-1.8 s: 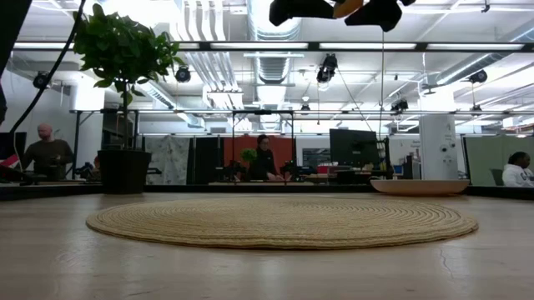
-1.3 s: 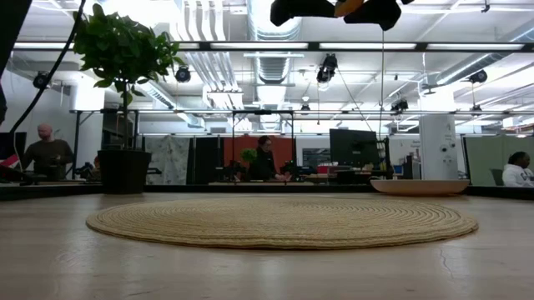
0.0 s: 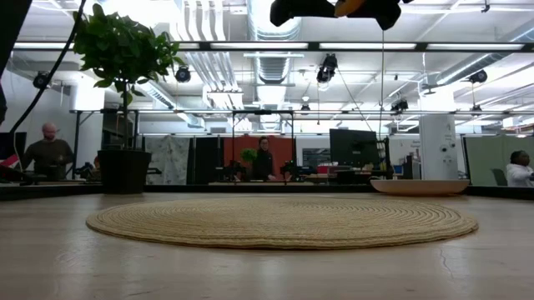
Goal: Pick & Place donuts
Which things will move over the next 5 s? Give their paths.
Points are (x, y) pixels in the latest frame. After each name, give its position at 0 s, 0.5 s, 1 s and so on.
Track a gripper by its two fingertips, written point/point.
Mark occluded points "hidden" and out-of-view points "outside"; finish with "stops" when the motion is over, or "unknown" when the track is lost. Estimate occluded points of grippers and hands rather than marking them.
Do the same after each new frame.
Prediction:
orange-brown donut: (349, 4) (349, 4) (349, 4) (349, 4) (349, 4) (349, 5) (351, 10) (354, 25) (361, 52) (378, 88) (393, 120)
robot's left gripper: (335, 11)/outside (335, 11)/outside (334, 13)/(342, 1) (333, 15)/outside (327, 16)/outside (294, 28)/(304, 15) (288, 36)/(300, 24) (287, 38)/(299, 26) (287, 37)/(299, 25) (283, 41)/(295, 31) (282, 42)/(294, 32)
robot's right gripper: outside/(346, 14) outside/(346, 14) (350, 0)/(346, 14) (350, 0)/(346, 14) (350, 0)/(346, 14) (350, 1)/(346, 14) (351, 1)/(347, 15) (356, 21)/(353, 33) (352, 46)/(355, 54) (371, 87)/(378, 91) (385, 120)/(396, 122)

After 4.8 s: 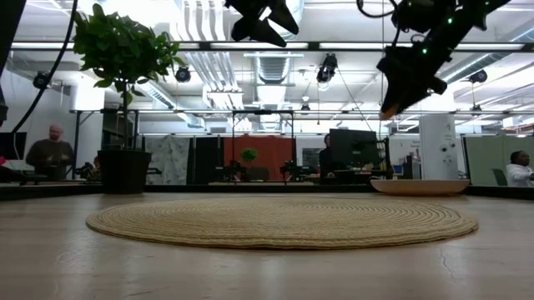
orange-brown donut: (390, 109) (399, 135) (404, 156) (404, 163) (401, 161) (397, 168) (397, 179) (398, 182) (398, 182) hidden hidden
robot's right gripper: (383, 110)/(392, 112) (390, 137)/(401, 139) (398, 158)/(411, 161) (396, 163)/(410, 167) (392, 159)/(405, 164) (390, 166)/(403, 170) (388, 185)/(401, 188) (386, 185)/(400, 189) (385, 183)/(399, 187) stops

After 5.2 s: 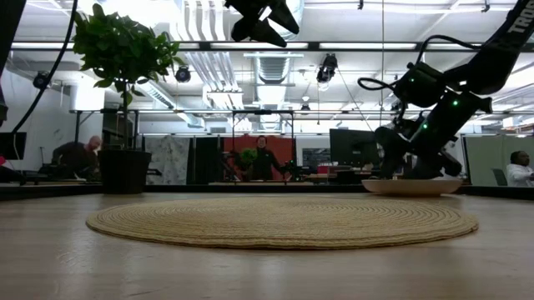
robot's left gripper: (283, 42)/(294, 32) (283, 42)/(294, 32) (284, 41)/(294, 32) (292, 33)/(294, 30) outside outside outside (222, 0)/(222, 0) (196, 10)/(196, 10) (193, 12)/(193, 12) (180, 17)/(180, 17)
robot's right gripper: (380, 181)/(402, 188) (372, 141)/(390, 153) (376, 112)/(388, 125) (376, 108)/(378, 113) (366, 72)/(366, 72) (364, 48)/(364, 48) (364, 48)/(364, 48) (369, 39)/(369, 39) (381, 40)/(381, 40) (389, 39)/(389, 39) (416, 33)/(416, 33)

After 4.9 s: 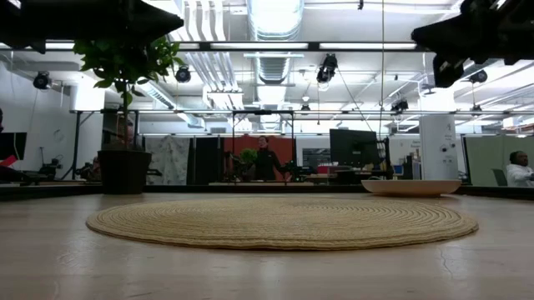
robot's left gripper: (181, 15)/(181, 15) (176, 37)/(176, 37) (165, 46)/(165, 46) (155, 55)/(155, 55) (149, 64)/(149, 64) (141, 77)/(141, 77) (139, 88)/(139, 88) (138, 91)/(138, 91) (139, 81)/(139, 81) (136, 76)/(136, 76) (133, 70)/(133, 70)
robot's right gripper: (410, 37)/(410, 37) (427, 38)/(427, 38) (427, 54)/(427, 54) (427, 59)/(427, 59) (426, 70)/(426, 70) (423, 80)/(423, 80) (423, 81)/(423, 81) (423, 82)/(423, 82) (423, 82)/(423, 82) (421, 80)/(421, 80) (423, 69)/(423, 69)

